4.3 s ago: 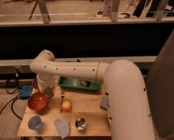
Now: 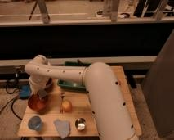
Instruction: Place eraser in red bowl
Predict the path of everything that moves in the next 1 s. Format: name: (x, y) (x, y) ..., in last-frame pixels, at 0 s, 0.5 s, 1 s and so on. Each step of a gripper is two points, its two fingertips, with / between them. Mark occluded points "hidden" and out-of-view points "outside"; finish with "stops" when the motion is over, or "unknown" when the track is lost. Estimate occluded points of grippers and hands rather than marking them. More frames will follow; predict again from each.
grey eraser: (42, 94) (38, 98) (36, 99)
robot's right gripper: (38, 93)/(34, 96) (33, 97)/(32, 99) (36, 94)/(25, 104)

